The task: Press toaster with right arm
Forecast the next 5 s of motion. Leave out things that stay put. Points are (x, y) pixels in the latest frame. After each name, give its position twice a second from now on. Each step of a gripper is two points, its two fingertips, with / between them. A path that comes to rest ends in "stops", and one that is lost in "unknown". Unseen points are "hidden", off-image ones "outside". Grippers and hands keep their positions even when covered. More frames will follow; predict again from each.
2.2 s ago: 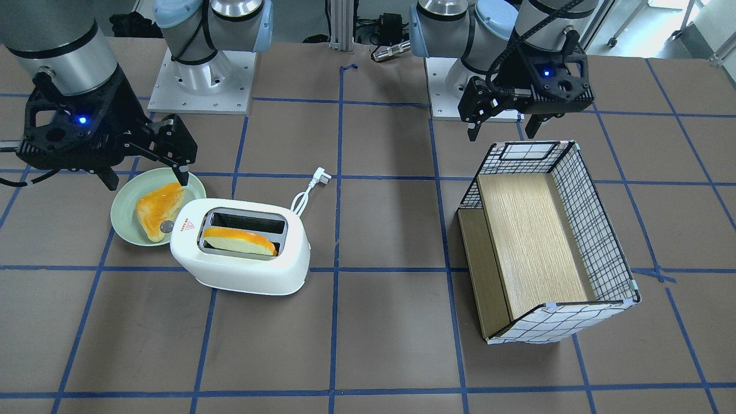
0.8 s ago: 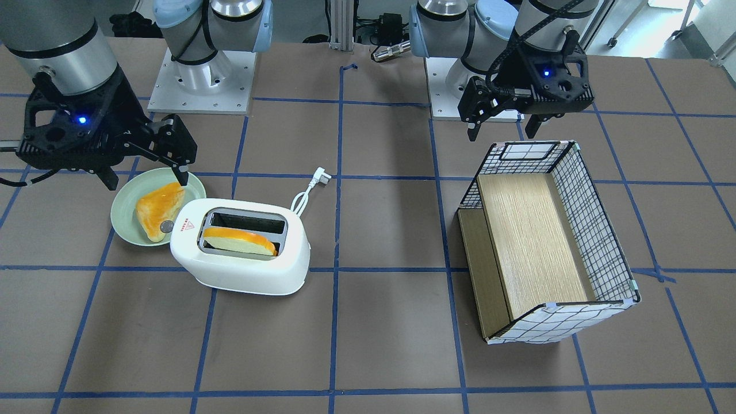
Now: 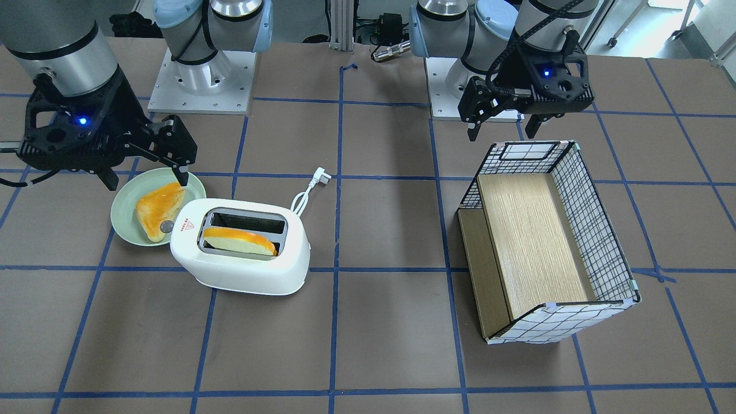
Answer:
robot's right gripper: (183, 181)/(117, 185) (183, 181)/(118, 185) (181, 182)/(116, 186) (136, 190)/(74, 201) (121, 202)/(103, 205) (128, 197)/(128, 197) (150, 197)/(149, 197) (133, 214)/(133, 214) (131, 222)/(131, 222) (151, 223)/(151, 223) (168, 223)/(168, 223)

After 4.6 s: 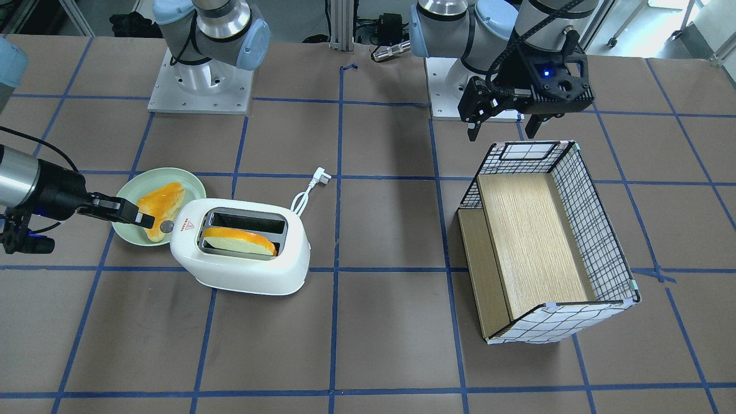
robot's right gripper: (158, 222)/(158, 222) (170, 224)/(170, 224) (170, 230)/(170, 230) (170, 233)/(170, 233) (175, 236)/(175, 236) (170, 237)/(170, 237) (132, 228)/(131, 227) (105, 199)/(93, 197) (94, 183)/(42, 176) (141, 175)/(82, 166) (188, 170)/(126, 164)

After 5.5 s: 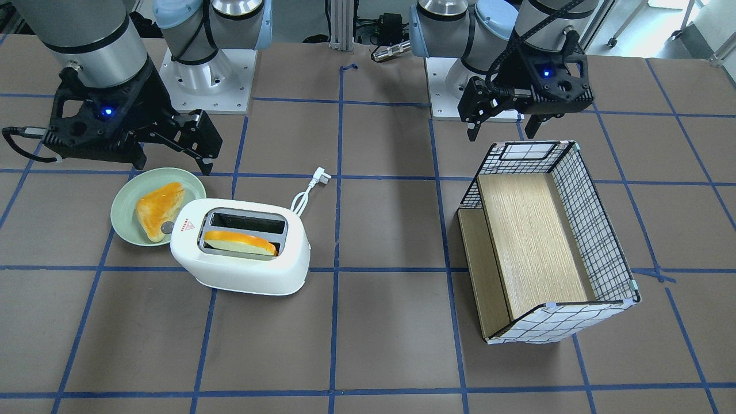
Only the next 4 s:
robot's right gripper: (207, 170)/(145, 165) (196, 172)/(133, 170) (180, 173)/(117, 171) (179, 174)/(117, 171) (167, 178)/(103, 174) (151, 173)/(84, 167) (156, 166)/(91, 160) (175, 164)/(113, 162) (182, 164)/(120, 161)

